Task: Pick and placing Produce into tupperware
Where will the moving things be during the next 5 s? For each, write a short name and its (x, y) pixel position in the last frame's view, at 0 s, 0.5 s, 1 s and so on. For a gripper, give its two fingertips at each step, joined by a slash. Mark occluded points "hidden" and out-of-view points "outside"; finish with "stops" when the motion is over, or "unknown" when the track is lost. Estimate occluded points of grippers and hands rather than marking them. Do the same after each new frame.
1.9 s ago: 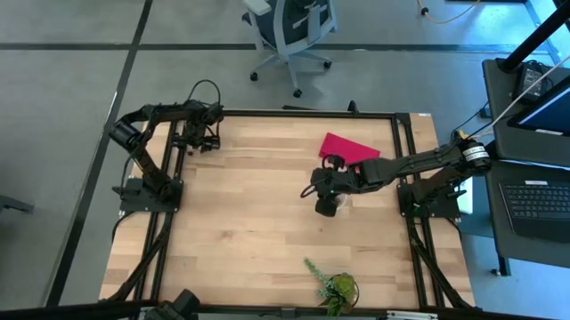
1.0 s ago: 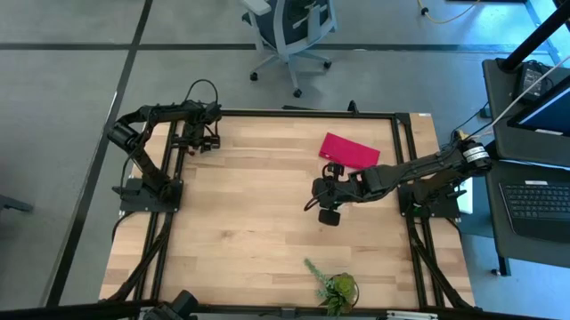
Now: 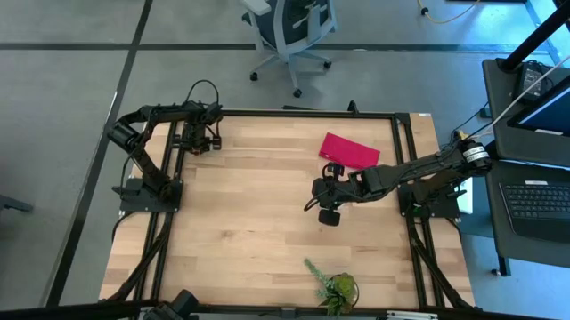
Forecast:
red raspberry: (195, 153) hidden hidden hidden (260, 183) (261, 188) (260, 190) (261, 191) (261, 193) (268, 192) hidden
robot's left gripper: (192, 156)/(199, 156) (195, 155)/(198, 155) (217, 141)/(219, 142) (263, 167)/(264, 170) (263, 184)/(263, 188) (264, 186)/(264, 190) (264, 191)/(263, 195) (264, 192)/(263, 196) (264, 192)/(263, 196) (264, 188)/(262, 201) (261, 190)/(260, 203)
robot's right gripper: (315, 199)/(317, 190) (315, 199)/(317, 190) (323, 198)/(324, 190) (310, 197)/(312, 188) (285, 195)/(286, 186) (262, 199)/(262, 189) (260, 194)/(260, 187) (260, 196)/(260, 191) (260, 194)/(260, 194) (265, 192)/(265, 192) (306, 189)/(306, 189)

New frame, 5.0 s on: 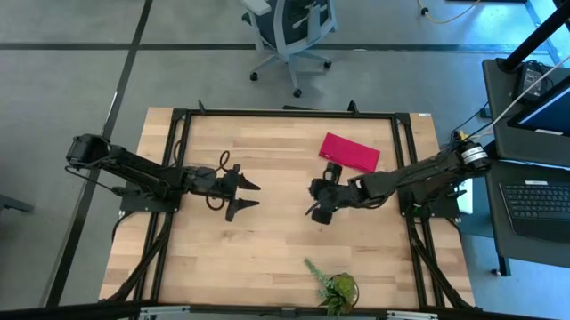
robot's left gripper: (261, 190)/(260, 203) (260, 190)/(259, 204) (260, 190)/(259, 204) (260, 180)/(262, 193) (252, 141)/(257, 151) (238, 127)/(243, 138) (221, 132)/(227, 143) (215, 132)/(223, 141) stops
robot's right gripper: (306, 189)/(306, 189) (324, 191)/(324, 191) (328, 193)/(329, 192) (331, 192)/(333, 188) (348, 167)/(352, 161) (354, 157)/(359, 151) (366, 153)/(370, 148) (374, 147)/(379, 142) (366, 152)/(370, 147) stops

